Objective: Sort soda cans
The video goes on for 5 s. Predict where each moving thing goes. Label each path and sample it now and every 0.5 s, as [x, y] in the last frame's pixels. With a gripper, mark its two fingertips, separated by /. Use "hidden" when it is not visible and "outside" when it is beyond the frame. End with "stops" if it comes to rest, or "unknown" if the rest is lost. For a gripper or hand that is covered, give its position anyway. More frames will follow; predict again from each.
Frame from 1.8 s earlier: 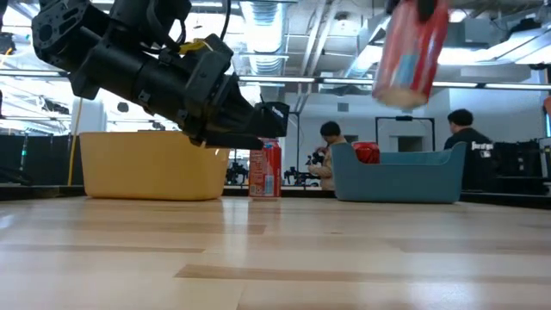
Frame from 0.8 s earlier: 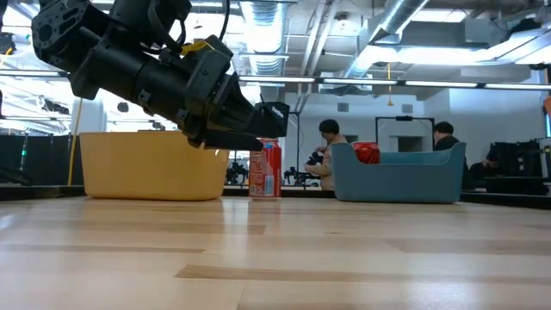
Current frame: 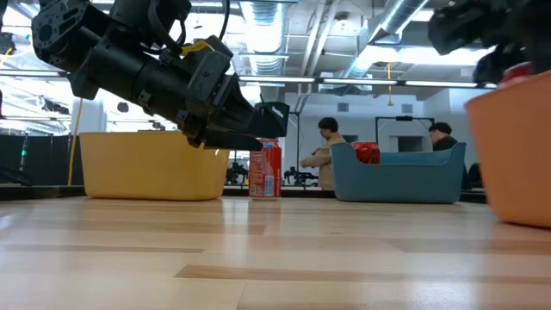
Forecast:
red soda can: [522, 115] [504, 140] hidden hidden hidden hidden hidden hidden hidden hidden hidden
red soda can: [265, 169] [265, 169] [265, 169] [265, 169] [265, 169] [264, 169] [265, 169] [266, 169] [314, 120] [362, 69] [414, 4]
orange plastic bin: [517, 152] [500, 152] stops
robot's left gripper: [263, 151]/[277, 140] [263, 151]/[278, 141] [262, 147]/[275, 141] [244, 113]/[260, 112] [249, 132]/[266, 129] [256, 150]/[274, 149] [262, 155]/[277, 155] [268, 155]/[279, 154] [302, 139]/[310, 134] [361, 38]/[370, 20] outside
robot's right gripper: outside/[533, 119] [519, 127]/[508, 138] [515, 106]/[504, 127] [499, 70]/[501, 95] [469, 28]/[472, 64] [476, 23]/[475, 60] [471, 25]/[472, 61] [471, 24]/[472, 61] [461, 27]/[465, 61] [455, 23]/[458, 55] [443, 2]/[451, 33]

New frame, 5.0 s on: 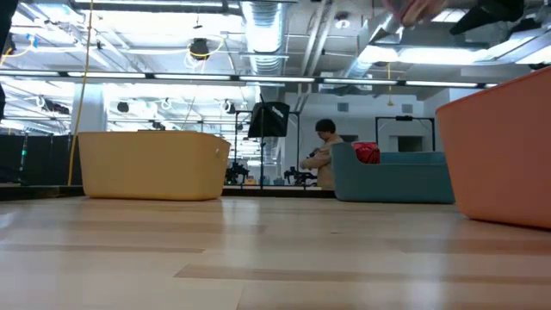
red soda can: [414, 4] [483, 5] [539, 14] [542, 28] [538, 43] [538, 64] hidden hidden hidden hidden hidden
robot's right gripper: [443, 2]/[451, 33] outside/[447, 29] outside/[448, 30] [439, 0]/[449, 31] outside/[450, 31] outside/[455, 34] [455, 0]/[457, 36] outside/[476, 36] outside/[514, 43] outside/[533, 39] outside

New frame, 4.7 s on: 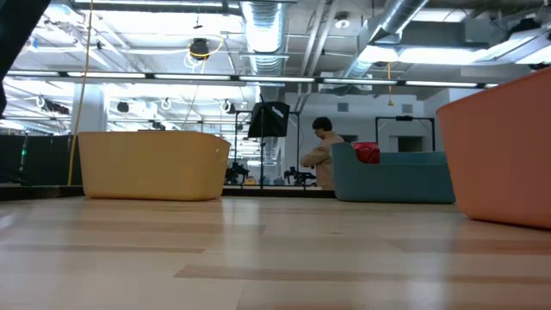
robot's left gripper: outside outside [322, 80]/[328, 70] [276, 119]/[282, 110] [266, 143]/[276, 132] [266, 143]/[276, 132] [266, 143]/[276, 132] [262, 150]/[272, 140] [262, 151]/[272, 140] [262, 152]/[272, 141] [260, 155]/[270, 145]
robot's right gripper: outside/[549, 41] outside outside outside outside outside outside outside outside outside outside/[545, 115]

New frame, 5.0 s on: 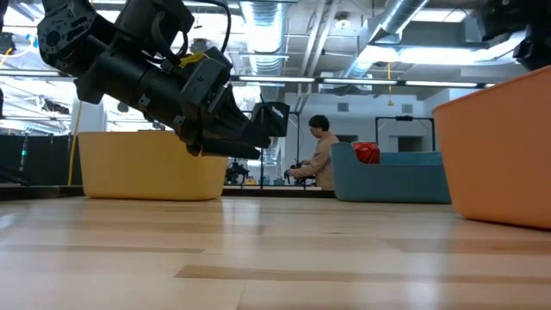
robot's left gripper: [260, 155]/[270, 145] [260, 156]/[270, 145] [261, 154]/[270, 144] [277, 138]/[285, 126] [269, 152]/[276, 144] [269, 151]/[279, 141] [269, 151]/[279, 142] [269, 151]/[279, 141] [262, 138]/[274, 129] [253, 136]/[265, 129] [248, 140]/[260, 136]
robot's right gripper: outside/[545, 115] outside/[546, 120] outside outside outside outside outside outside outside outside outside

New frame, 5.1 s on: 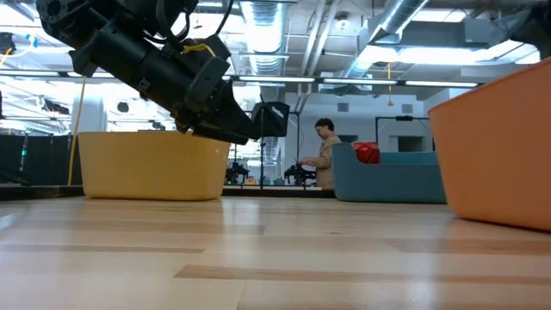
robot's left gripper: [248, 141]/[260, 136] [246, 106]/[258, 99] [246, 67]/[256, 57] [254, 61]/[261, 49] [251, 21]/[251, 4] [213, 15]/outside [185, 32]/[180, 21] [183, 25]/[183, 25] [167, 46]/[167, 45] [167, 56]/[167, 56] [164, 49]/[163, 49]
robot's right gripper: outside [549, 3]/[492, 52] outside outside outside outside outside [430, 7]/[430, 8] [428, 30]/[428, 30] [427, 33]/[427, 33] [424, 41]/[424, 41]

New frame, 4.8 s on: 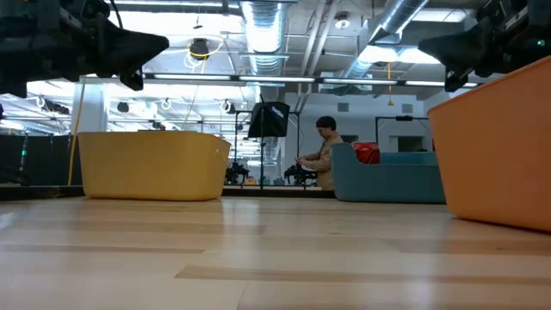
robot's left gripper: [168, 47]/[168, 47] [150, 58]/[150, 58] [135, 77]/[135, 77] [134, 77]/[134, 77] [132, 70]/[132, 70] [137, 75]/[137, 75] stops
robot's right gripper: [421, 45]/[421, 45] [428, 44]/[428, 44] [427, 50]/[427, 50] [426, 74]/[426, 74] [442, 55]/[442, 55] [445, 72]/[443, 75] stops

